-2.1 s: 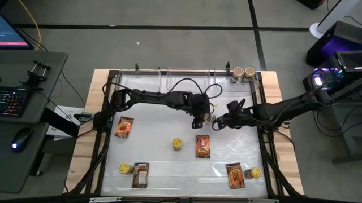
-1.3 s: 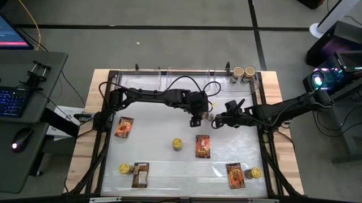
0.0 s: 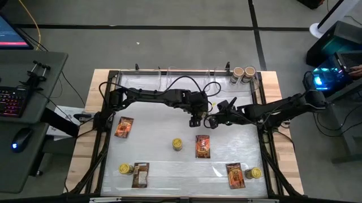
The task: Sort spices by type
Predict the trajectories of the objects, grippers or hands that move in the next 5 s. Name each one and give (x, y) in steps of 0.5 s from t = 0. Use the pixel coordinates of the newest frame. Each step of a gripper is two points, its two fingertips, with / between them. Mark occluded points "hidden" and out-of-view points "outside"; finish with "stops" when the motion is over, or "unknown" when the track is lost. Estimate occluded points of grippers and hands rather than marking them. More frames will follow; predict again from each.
white spice jar with tan lid: (206, 116) (203, 115) (200, 115) (198, 116) (198, 116) (198, 116) (198, 114) (197, 110) (206, 95) (226, 71) (227, 73)
robot's left gripper: (201, 108)/(201, 117) (201, 107)/(201, 118) (197, 100)/(197, 111) (180, 91)/(181, 102) (165, 91)/(167, 102) (161, 95)/(163, 105) (161, 95)/(163, 105) (160, 95)/(161, 106) (165, 91)/(167, 100) stops
robot's right gripper: (212, 116)/(212, 116) (208, 117)/(208, 117) (211, 114)/(211, 114) (199, 104)/(201, 101) (195, 114)/(200, 101) (197, 119)/(199, 106) (197, 121)/(199, 109) (195, 119)/(197, 110) (204, 97)/(208, 88) (225, 69)/(234, 66) (221, 73)/(230, 71)

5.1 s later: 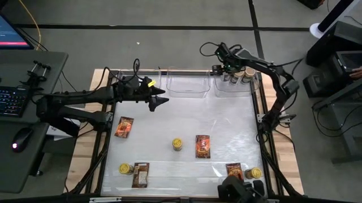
spice jar with yellow lid: (177, 144) (177, 144) (177, 144) (177, 144) (177, 144) (177, 144) (177, 144) (177, 144) (177, 143) (176, 134) (148, 95)
robot's left gripper: (165, 92)/(169, 99) (165, 92)/(169, 99) (165, 93)/(168, 100) (164, 94)/(167, 102) (164, 93)/(168, 100) (164, 109)/(166, 118) (173, 135)/(170, 147) (180, 138)/(177, 150) (181, 140)/(180, 151) (180, 128)/(180, 135) (134, 73)/(140, 76)
robot's right gripper: (221, 73)/(230, 71) (220, 72)/(232, 71) (220, 66)/(232, 65) (207, 85)/(215, 80) (197, 112)/(202, 103) (198, 116)/(202, 105) (199, 115)/(202, 104) (198, 125)/(204, 117) (199, 130)/(205, 120) (201, 130)/(206, 119) (206, 106)/(213, 96)

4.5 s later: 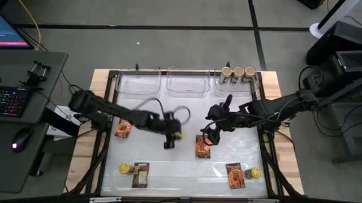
spice jar with yellow lid: (176, 134) (148, 95) (131, 73) (131, 74) (131, 76) stops
robot's left gripper: (180, 128)/(180, 135) (134, 73)/(140, 76) (130, 70)/(136, 72) (127, 72)/(133, 72) (125, 71)/(133, 71) (125, 71)/(133, 71) (125, 69)/(134, 70) (124, 68)/(135, 69) (145, 60)/(154, 61) (163, 109)/(167, 119) (129, 140)/(129, 154)
robot's right gripper: (201, 130)/(206, 119) (206, 106)/(213, 96) (199, 91)/(208, 84) (200, 91)/(209, 84) (201, 95)/(209, 86) (202, 98)/(209, 88) (202, 98)/(209, 89) (202, 98)/(209, 89) (201, 95)/(208, 86) (202, 85)/(210, 76) (196, 98)/(201, 89)

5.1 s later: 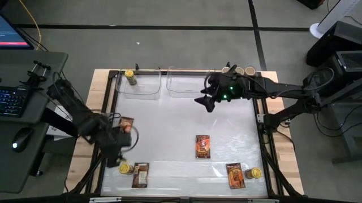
spice jar with yellow lid: (126, 169) (126, 169) (126, 169) (131, 169) (144, 99) (143, 90) (141, 82) (140, 76) stops
robot's left gripper: (127, 146)/(126, 160) (124, 157)/(120, 172) (127, 160)/(124, 174) (128, 165)/(128, 173) (139, 93)/(145, 97) (137, 65)/(143, 67) (141, 69)/(147, 71) (136, 74)/(142, 74) (135, 73)/(144, 74) (140, 62)/(149, 63) (165, 80)/(170, 86)
robot's right gripper: (195, 100)/(201, 92) (195, 105)/(201, 97) (195, 105)/(201, 97) (197, 107)/(202, 97) (201, 106)/(205, 95) (201, 94)/(207, 85) (202, 87)/(209, 79) (202, 85)/(209, 77) (202, 85)/(208, 77) (203, 88)/(209, 79) (226, 136)/(230, 128)

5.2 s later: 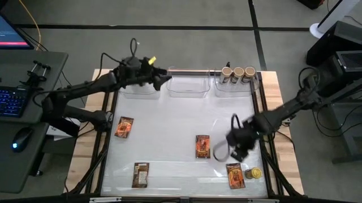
brown spice jar with yellow lid: (253, 173) (253, 173) (252, 170) (251, 162) (244, 150) (228, 131) (215, 112) (215, 108) (215, 104) (212, 104) (212, 104)
robot's left gripper: (167, 70)/(172, 76) (162, 62)/(167, 67) (162, 63)/(167, 67) (162, 63)/(167, 67) (162, 63)/(167, 67) (163, 63)/(167, 67) (166, 68)/(169, 73) (170, 76)/(171, 81) stops
robot's right gripper: (241, 157)/(244, 152) (260, 174)/(260, 174) (257, 176)/(257, 176) (256, 163)/(256, 163) (246, 148)/(246, 148) (229, 129)/(229, 129) (205, 107)/(205, 107) (186, 114)/(186, 114) (200, 111)/(200, 111) (214, 111)/(218, 110) (215, 98)/(221, 104)

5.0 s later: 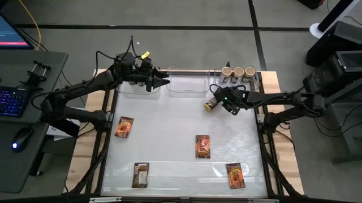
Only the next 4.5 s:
brown spice jar with yellow lid: (212, 104) (212, 104) (213, 106) (204, 91) (195, 77) (190, 68) (190, 68) (189, 68) (189, 67) (175, 54)
robot's left gripper: (169, 76)/(170, 81) (169, 76)/(170, 82) (170, 75)/(170, 82) (176, 75)/(178, 88) (187, 74)/(188, 83) (185, 69)/(188, 78) (185, 68)/(188, 77) (186, 69)/(189, 78) (187, 69)/(189, 75) (173, 56)/(177, 62)
robot's right gripper: (215, 98)/(221, 104) (212, 97)/(217, 104) (210, 101)/(214, 104) (212, 73)/(212, 77) (190, 67)/(192, 71) (189, 61)/(190, 65) (189, 59)/(189, 64) (188, 61)/(188, 66) (189, 58)/(189, 65) (192, 50)/(192, 57)

